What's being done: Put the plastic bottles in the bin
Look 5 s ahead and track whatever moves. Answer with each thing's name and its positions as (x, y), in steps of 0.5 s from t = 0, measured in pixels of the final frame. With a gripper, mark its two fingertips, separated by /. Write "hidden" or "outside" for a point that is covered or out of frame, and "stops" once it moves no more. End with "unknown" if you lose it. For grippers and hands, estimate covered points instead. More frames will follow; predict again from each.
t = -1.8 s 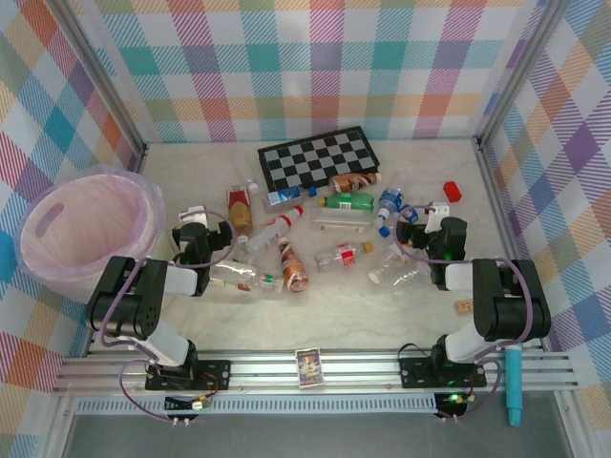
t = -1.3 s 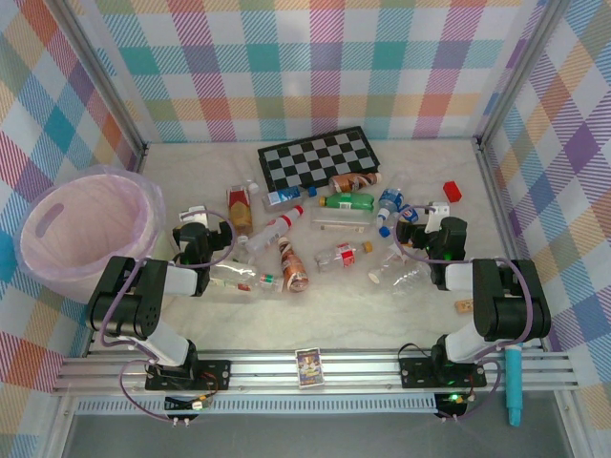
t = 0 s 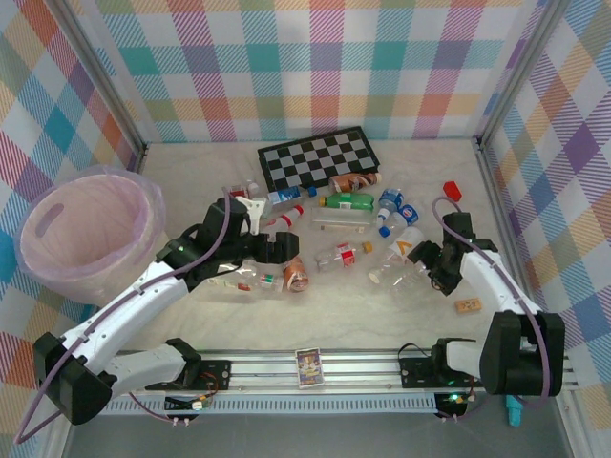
white bin with pink liner: (97, 240) (97, 240) (97, 240) (97, 240) (97, 240) (97, 240) (97, 240) (97, 240) (103, 241) (107, 242) (110, 243)
large clear bottle with red-and-white label: (420, 273) (423, 271) (395, 242) (362, 225) (342, 213) (316, 198) (136, 136) (74, 187) (97, 214) hidden hidden
robot's left gripper: (268, 240)/(297, 243) (279, 240)/(306, 242) (320, 244)/(342, 250) (339, 247)/(359, 254) (345, 244)/(357, 248) (310, 215)/(324, 217) (149, 175)/(170, 171) (78, 213)/(98, 202) (109, 248)/(131, 234) (115, 243)/(145, 225) (129, 225)/(158, 208)
robot's right gripper: (414, 261)/(436, 283) (421, 261)/(435, 275) (383, 233)/(397, 241) (352, 226)/(363, 234) (348, 221)/(362, 231) (367, 196)/(392, 212) (356, 225)/(383, 240) (354, 227)/(380, 241) (354, 227)/(380, 241) (357, 226)/(384, 240) (394, 232)/(421, 251)

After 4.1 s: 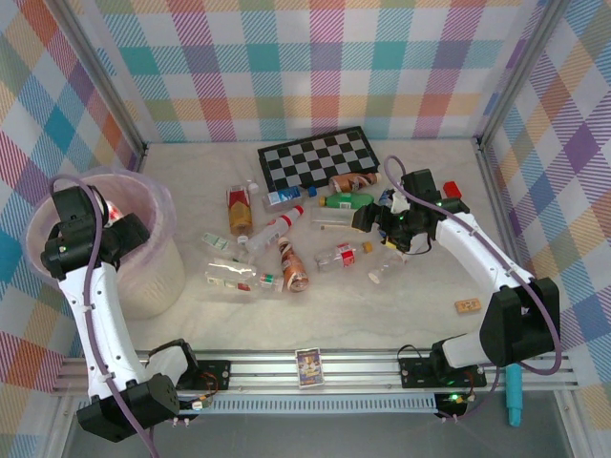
large clear bottle with red-and-white label: (105, 219) hidden hidden hidden hidden (133, 267) stops
bottle with white-and-orange label: (397, 254) (397, 254) (397, 254) (397, 254) (389, 248) (352, 232) (330, 223) (325, 220) (320, 208) (295, 188) (204, 163)
robot's left gripper: (107, 249)/(135, 232) (120, 240)/(148, 223) (121, 223)/(155, 206) (101, 213)/(143, 196) (177, 202)/(205, 193) (283, 218)/(310, 223) (317, 232)/(342, 235) (323, 231)/(340, 232) (320, 232)/(337, 233) (293, 190)/(313, 192) (194, 174)/(216, 168)
robot's right gripper: (354, 227)/(380, 241) (362, 222)/(390, 237) (392, 235)/(420, 254) (395, 236)/(414, 251) (390, 227)/(405, 238) (350, 214)/(363, 222) (326, 205)/(335, 212) (323, 201)/(333, 208) (334, 197)/(350, 208) (351, 210)/(374, 220) (349, 221)/(373, 230)

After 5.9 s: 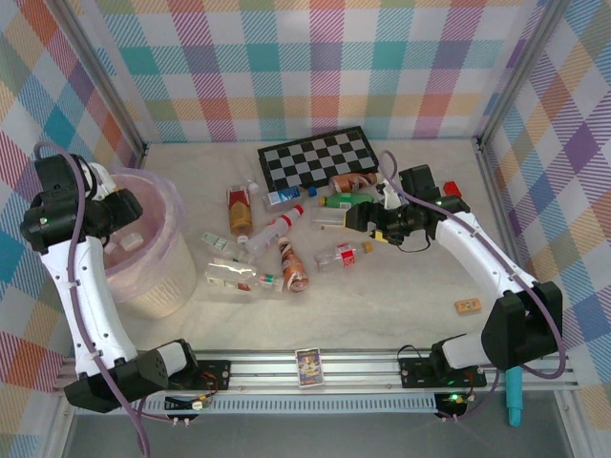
bottle with white-and-orange label: (111, 203) (117, 224) (129, 241) (142, 243) (146, 244) hidden hidden (147, 244) stops
Pepsi bottle with blue cap: hidden hidden hidden (404, 217) (404, 217) (404, 217) (406, 217) (408, 217) (388, 221) (347, 227) (332, 229)
robot's left gripper: (105, 222)/(129, 208) (119, 246)/(141, 234) (135, 259)/(155, 248) (125, 256)/(158, 236) (93, 223)/(132, 201) (171, 193)/(211, 187) (260, 217)/(297, 225) (264, 221)/(300, 227) (276, 223)/(311, 229) (304, 232)/(335, 238) (321, 233)/(340, 234)
robot's right gripper: (345, 226)/(369, 235) (345, 226)/(369, 235) (346, 227)/(370, 237) (359, 225)/(385, 238) (400, 212)/(423, 233) (403, 199)/(422, 220) (410, 202)/(427, 222) (414, 203)/(426, 217) (410, 202)/(423, 215) (337, 210)/(349, 217) (329, 208)/(339, 214)

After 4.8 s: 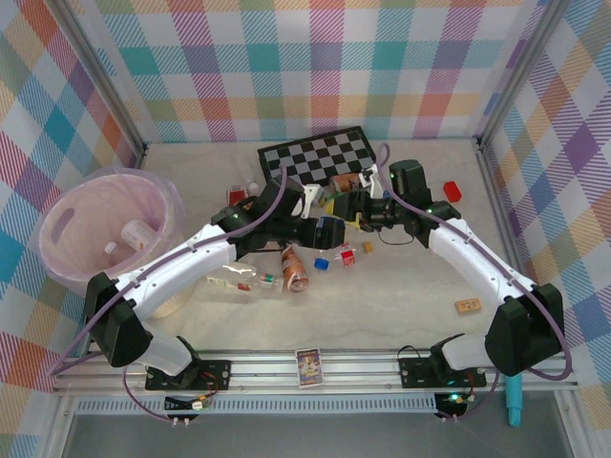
Pepsi bottle with blue cap: (332, 230) (331, 227) (311, 208) (222, 168) (145, 190) (118, 221) (125, 239) (130, 253) hidden hidden hidden
robot's left gripper: (315, 232)/(342, 235) (324, 232)/(339, 233) (308, 219)/(324, 222) (219, 168)/(237, 168) (129, 187)/(147, 180) (117, 228)/(132, 219) (135, 246)/(149, 238) (123, 248)/(156, 229) (97, 212)/(138, 192) (170, 199)/(211, 195) (247, 229)/(284, 237)
robot's right gripper: (329, 210)/(340, 217) (329, 207)/(342, 215) (351, 198)/(372, 210) (354, 221)/(378, 233) (354, 226)/(378, 237) (354, 227)/(378, 238) (354, 227)/(378, 238) (361, 226)/(388, 238) (396, 193)/(421, 213) (390, 180)/(412, 200) (391, 178)/(410, 196)

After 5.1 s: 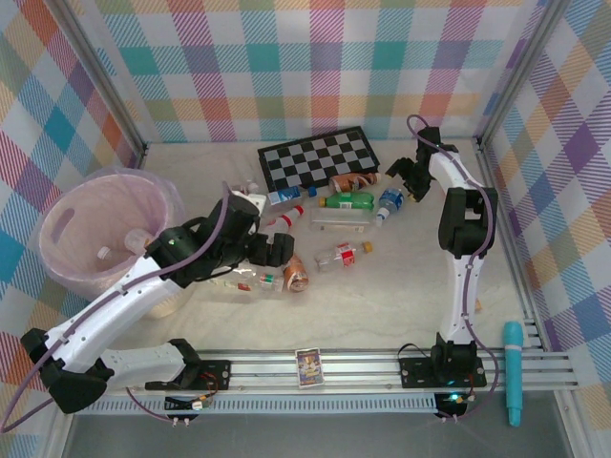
blue-label bottle with white cap: (392, 198) (395, 198) (378, 198) (350, 222) (338, 222) (300, 208) (239, 186) (177, 164) (121, 202) (127, 229) (131, 244)
robot's left gripper: (250, 236)/(287, 243) (254, 237)/(290, 241) (287, 233)/(318, 239) (316, 229)/(344, 232) (332, 230)/(352, 230) (334, 229)/(349, 229) (305, 212)/(325, 214) (181, 162)/(206, 157) (111, 209)/(134, 195) (119, 239)/(140, 226) (134, 258)/(153, 246)
robot's right gripper: (392, 178)/(410, 195) (399, 182)/(412, 193) (390, 171)/(401, 182) (335, 196)/(346, 203) (324, 199)/(334, 207) (322, 195)/(337, 207) (363, 184)/(382, 198) (363, 213)/(383, 227) (361, 214)/(381, 229) (358, 214)/(378, 229) (362, 211)/(384, 228)

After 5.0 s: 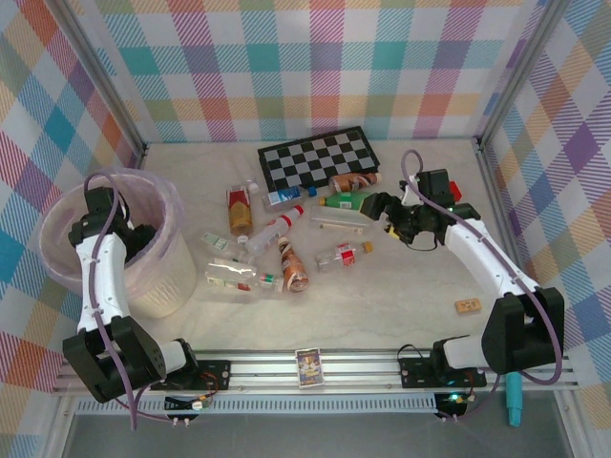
small red-label bottle with yellow cap: (342, 256) (342, 256) (342, 256) (342, 256) (343, 258) (343, 261) (353, 257) (358, 248) (352, 247) stops
robot's left gripper: (134, 258)/(153, 246) (124, 253)/(158, 233) (102, 233)/(141, 213) (92, 212)/(136, 193) (176, 208)/(215, 204) (270, 226)/(306, 237) (292, 231)/(325, 240) (333, 250)/(361, 263) (350, 247)/(374, 258) (350, 247)/(368, 253) (338, 241)/(356, 247)
robot's right gripper: (362, 211)/(384, 228) (368, 209)/(390, 227) (370, 223)/(391, 247) (356, 240)/(373, 263) (349, 238)/(363, 261) (352, 242)/(362, 259) (367, 236)/(373, 244) (366, 217)/(373, 222) (354, 220)/(360, 224) (352, 217)/(362, 223) (377, 209)/(393, 221)

